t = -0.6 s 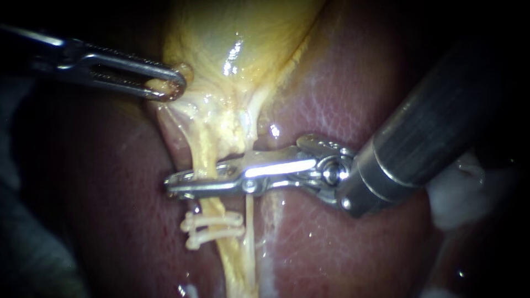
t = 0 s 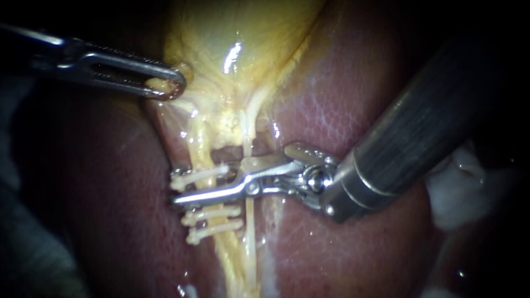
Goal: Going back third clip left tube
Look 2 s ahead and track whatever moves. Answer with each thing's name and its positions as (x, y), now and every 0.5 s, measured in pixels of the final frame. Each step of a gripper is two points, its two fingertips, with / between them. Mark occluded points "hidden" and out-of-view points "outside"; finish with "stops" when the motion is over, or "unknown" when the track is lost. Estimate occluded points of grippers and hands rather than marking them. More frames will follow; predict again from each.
white surgical clip: (200, 176) (198, 175) (197, 175) (202, 175) (219, 187)
white surgical clip: (211, 214) (211, 214) (210, 214) (214, 214) (231, 221)
white surgical clip: (214, 230) (213, 230) (212, 229) (216, 230) (233, 237)
yellow-green gallbladder: (240, 54) (240, 54) (240, 54) (243, 55) (255, 62)
thick yellowish duct: (215, 211) (215, 211) (214, 210) (218, 211) (235, 219)
thin whitish artery: (250, 203) (250, 203) (248, 202) (252, 204) (265, 210)
left gripper: (183, 89)/(180, 78) (182, 88)/(179, 77) (181, 87)/(178, 75) (187, 89)/(185, 79) (224, 105)/(224, 94)
right gripper: (173, 173)/(172, 201) (211, 168)/(211, 203) (280, 159)/(282, 212) (310, 148)/(310, 202) (315, 148)/(315, 203)

